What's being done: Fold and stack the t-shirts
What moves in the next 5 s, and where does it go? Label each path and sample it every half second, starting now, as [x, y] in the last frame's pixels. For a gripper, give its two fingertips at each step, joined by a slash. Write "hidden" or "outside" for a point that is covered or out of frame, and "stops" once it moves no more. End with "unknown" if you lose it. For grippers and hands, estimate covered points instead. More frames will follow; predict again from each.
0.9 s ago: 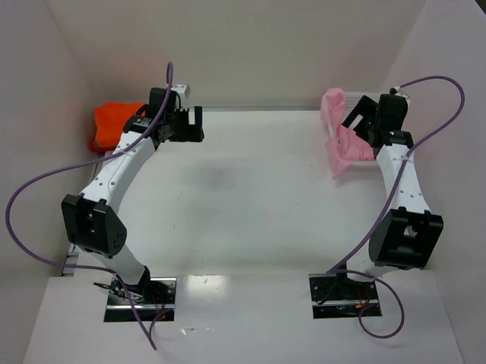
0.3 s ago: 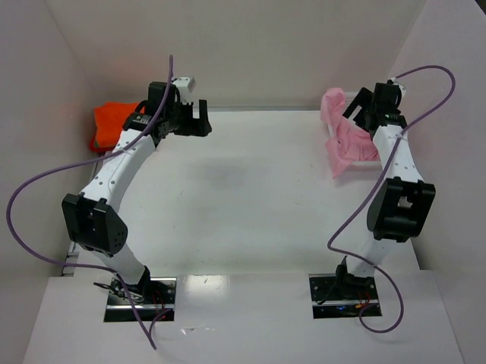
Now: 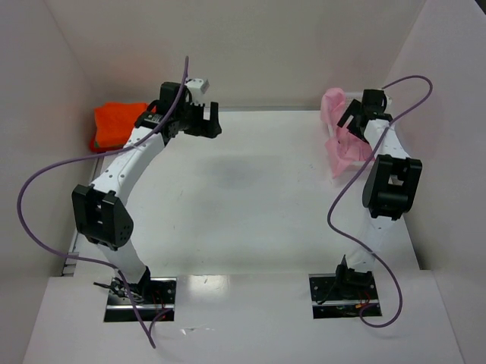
pink t-shirt: [344, 136] [343, 136] [343, 136] [348, 109] [328, 123] [321, 127] [323, 127] [323, 129] [317, 129] [302, 124] [271, 116]
robot's left gripper: [198, 126]/[220, 130] [200, 129]/[222, 134] [205, 129]/[226, 134] [253, 143]/[264, 155] [302, 141]/[313, 151] [304, 134]/[304, 134] [257, 84]/[272, 93] [297, 156]/[311, 169] [313, 157]/[314, 158] [262, 102]/[262, 102] [209, 65]/[209, 65]
robot's right gripper: [344, 127]/[364, 139] [348, 140]/[367, 151] [357, 148]/[357, 148] [366, 83]/[366, 83] [322, 79]/[322, 79] [322, 83]/[322, 83] [326, 82]/[326, 82] [325, 83]/[325, 83] [322, 87]/[322, 87] [320, 90]/[320, 90] [305, 70]/[305, 70]

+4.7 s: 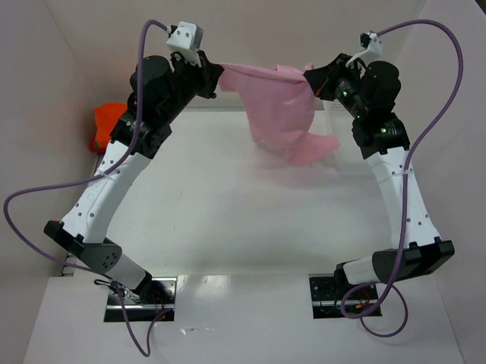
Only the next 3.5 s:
pink t-shirt: [279, 111] [263, 120] [249, 125] [224, 141] [193, 163] [196, 166] [215, 156] [219, 157]
robot's left gripper: [220, 65]/[220, 65] [203, 63]/[203, 63] [197, 61]/[197, 61] [158, 53]/[158, 53] [132, 33]/[132, 33] [225, 79]/[225, 79] [248, 82]/[248, 82] [266, 83]/[266, 83]
robot's right gripper: [308, 72]/[308, 72] [298, 74]/[298, 74] [298, 73]/[298, 73] [297, 72]/[297, 72] [314, 80]/[314, 80] [293, 167]/[294, 167] [285, 153]/[299, 156] [263, 118]/[283, 119]

